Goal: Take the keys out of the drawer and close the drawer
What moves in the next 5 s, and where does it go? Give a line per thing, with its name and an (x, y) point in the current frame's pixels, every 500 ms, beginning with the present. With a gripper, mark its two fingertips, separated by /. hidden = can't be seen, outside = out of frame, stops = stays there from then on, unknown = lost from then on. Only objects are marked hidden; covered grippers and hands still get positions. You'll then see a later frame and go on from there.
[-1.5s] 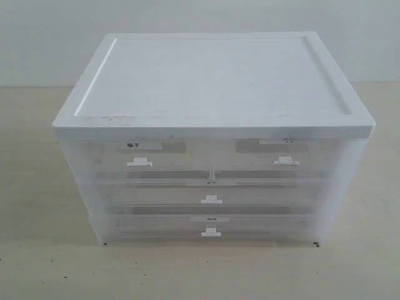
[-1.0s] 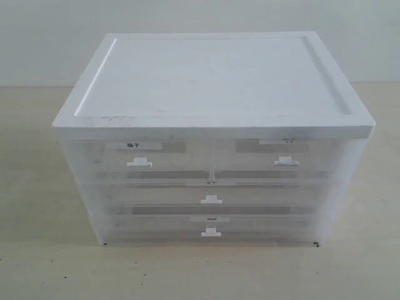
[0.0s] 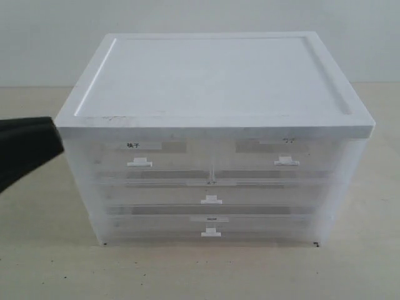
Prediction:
left gripper: (53, 122)/(60, 141) (84, 141)/(90, 156) (116, 160)/(121, 171) (116, 159)/(121, 171) (116, 164)/(121, 176) (116, 166)/(119, 178) (118, 170)/(122, 180) (121, 173)/(125, 183) (123, 175)/(126, 185) (122, 172)/(125, 182) (119, 164)/(123, 174)
right gripper: outside outside (286, 153)/(284, 194) (269, 161)/(271, 197) (280, 153)/(281, 186) (281, 153)/(283, 184) (282, 154)/(283, 181) (284, 155)/(284, 177) (284, 156)/(284, 172) (283, 156)/(283, 166) (286, 163)/(286, 171)

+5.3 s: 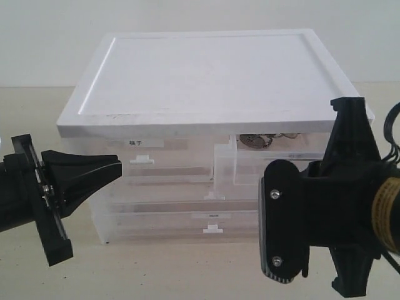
bunch of keys with blue fob: (273, 135) (273, 136) (273, 137) (273, 137) (273, 137) (273, 138) (273, 140) (273, 142) (286, 167) (296, 188) (298, 192)
small clear plastic drawer: (280, 163) (280, 164) (281, 164) (281, 164) (281, 164) (280, 166) (280, 169) (279, 172) (293, 193) (303, 213) (304, 216)
white plastic drawer cabinet: (215, 133) (215, 133) (215, 133) (215, 133) (215, 133) (215, 134) (215, 135) (216, 136) (223, 140) (230, 146) (232, 148)
left gripper: (117, 159)/(121, 169) (117, 159)/(121, 169) (118, 160)/(122, 170) (119, 162)/(122, 172) (119, 163)/(123, 174) (119, 164)/(123, 175) (119, 166)/(123, 176) (119, 167)/(123, 177) (121, 170)/(125, 180) (128, 177)/(131, 187) (129, 178)/(132, 188)
right gripper: (288, 176)/(288, 184) (323, 182)/(323, 203) (325, 173)/(325, 200) (306, 168)/(306, 195) (303, 168)/(303, 193) (303, 169)/(302, 193) (298, 177)/(297, 199) (292, 185)/(292, 205) (318, 201)/(318, 239) (326, 243)/(329, 268) (321, 245)/(327, 291)

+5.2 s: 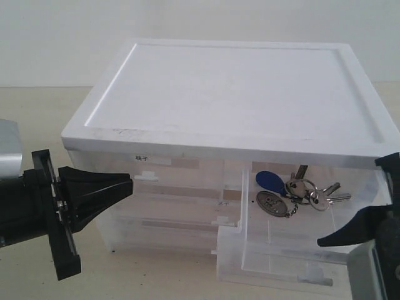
bunch of keys with blue fob: (298, 192) (298, 192) (298, 199) (301, 215) (301, 228) (300, 231) (297, 229) (292, 219) (309, 203) (272, 172) (204, 193)
small clear plastic drawer: (304, 216) (304, 216) (308, 224) (319, 242) (323, 251) stops
left gripper: (129, 178)/(132, 187) (129, 178)/(132, 187) (129, 178)/(132, 187) (129, 178)/(132, 187) (129, 178)/(132, 187) (130, 180)/(133, 189) (130, 180)/(133, 190) (130, 180)/(133, 190) (130, 180)/(133, 190) (124, 187)/(128, 199) (14, 127)/(19, 139)
right gripper: (317, 242)/(325, 299) (323, 210)/(318, 283) (327, 215)/(315, 279) (302, 255)/(297, 296) (299, 220)/(296, 253) (302, 217)/(291, 258) (290, 222)/(282, 261) (288, 212)/(283, 225) (314, 161)/(302, 179) (283, 111)/(267, 134) (203, 145)/(191, 167)

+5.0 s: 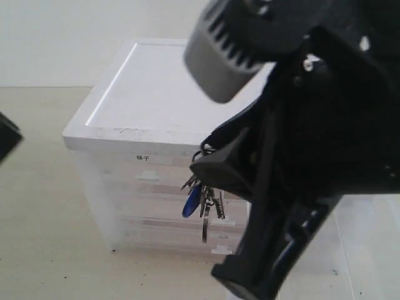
bunch of keys with blue fob: (204, 193) (167, 213) (176, 240) hidden hidden (191, 284) stops
small clear plastic drawer: (323, 251) (323, 251) (323, 251) (323, 251) (321, 247) (321, 245) stops
left gripper: (14, 127)/(19, 139) outside outside outside outside outside (47, 283)/(53, 298) (85, 297)/(87, 299) (101, 275)/(104, 291) (51, 142)/(61, 156) (56, 148)/(65, 162)
right gripper: (203, 145)/(191, 167) (166, 179)/(158, 199) (170, 212)/(163, 228) (186, 235)/(180, 249) (190, 203)/(182, 218) (214, 149)/(205, 163) (273, 79)/(265, 91) (314, 34)/(306, 44) (325, 1)/(339, 60) (294, 279)/(292, 296) (341, 299)/(341, 299)

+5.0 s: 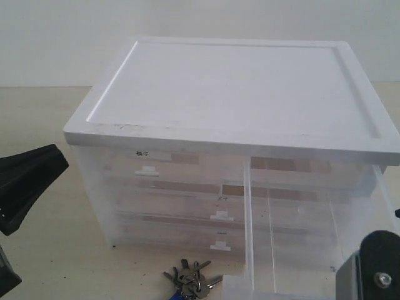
small clear plastic drawer: (319, 242) (312, 214) (304, 194) (299, 182) (298, 180) (297, 176) (294, 172) stops
left gripper: (56, 148)/(65, 162) (57, 149)/(66, 162) (60, 153)/(68, 166) (63, 157)/(71, 171) (65, 159)/(73, 173) (65, 159)/(73, 174) (77, 172)/(84, 186) (105, 205)/(111, 218) (134, 238)/(138, 249) (186, 290)/(187, 291) (202, 299)/(197, 299)
right gripper: (341, 299)/(341, 299) (341, 256)/(341, 265) (343, 222)/(342, 232) (339, 209)/(337, 218) (336, 209)/(333, 217) (338, 188)/(335, 196) (337, 163)/(334, 171) (357, 123)/(352, 132) (377, 82)/(370, 94) outside outside

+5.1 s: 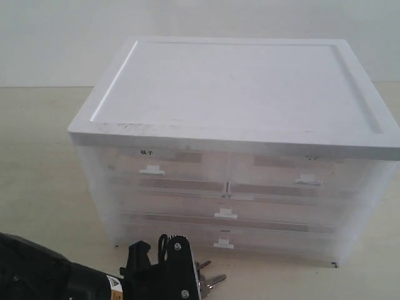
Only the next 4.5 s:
bunch of keys with blue fob: (191, 284) (184, 273) (178, 263) hidden (176, 261) stops
small clear plastic drawer: (296, 170) (289, 165) (283, 161) (283, 161) (282, 160) (276, 157) stops
white plastic drawer cabinet: (234, 144) (232, 140) (230, 137) (230, 137) (229, 136) (226, 134) stops
left gripper: (203, 299)/(197, 299) (196, 281)/(194, 286) (194, 266)/(196, 276) (212, 270)/(215, 281) (148, 180)/(156, 193) (26, 84)/(43, 107) (4, 32)/(15, 55) (23, 31)/(38, 59) (34, 21)/(38, 52) (41, 19)/(39, 51)

